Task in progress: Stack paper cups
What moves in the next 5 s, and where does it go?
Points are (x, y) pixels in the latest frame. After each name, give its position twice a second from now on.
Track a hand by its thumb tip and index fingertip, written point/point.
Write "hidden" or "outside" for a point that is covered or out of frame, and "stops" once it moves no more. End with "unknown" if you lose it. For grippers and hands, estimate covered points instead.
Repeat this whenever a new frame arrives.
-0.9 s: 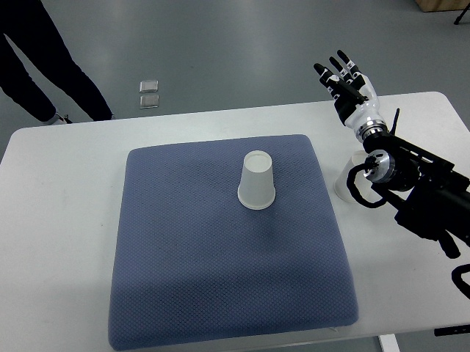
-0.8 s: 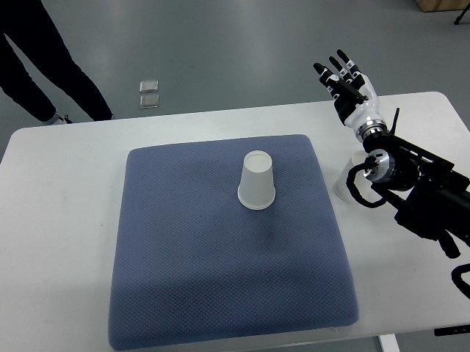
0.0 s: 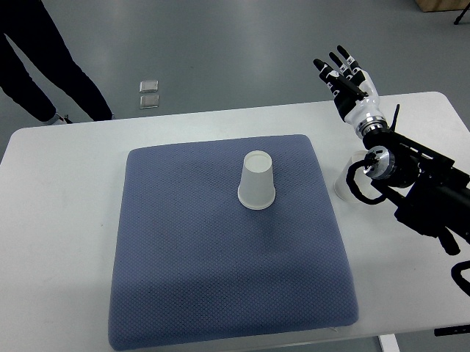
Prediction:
white paper cup: (355, 177) (355, 177) (355, 177) (355, 177) (355, 177) (355, 177) (355, 177) (355, 177) (355, 177) (355, 177) (346, 152)
white and black robot hand: (316, 61)/(339, 47) (317, 48)/(341, 32) (325, 23)/(352, 5) (327, 36)/(336, 4) (329, 49)/(320, 4) (356, 124)/(311, 87) (375, 155)/(329, 127) (369, 181)/(325, 154) (373, 186)/(331, 159) (366, 182)/(335, 167) (356, 156)/(328, 143)

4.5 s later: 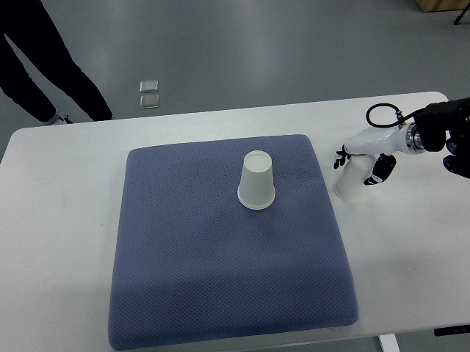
white paper cup: (355, 177) (346, 153) (338, 128) (324, 111) (290, 129) (263, 143) (266, 145) (260, 165) (257, 177) stops
white and black robot hand: (366, 183)/(335, 167) (356, 157)/(328, 143) (346, 131)/(321, 119) (332, 113)/(308, 104) (298, 130)/(273, 124) (271, 144)/(246, 140) (273, 146)/(248, 142) (275, 154)/(232, 138) (272, 148)/(220, 120) (273, 112)/(238, 78) (294, 65)/(295, 30)

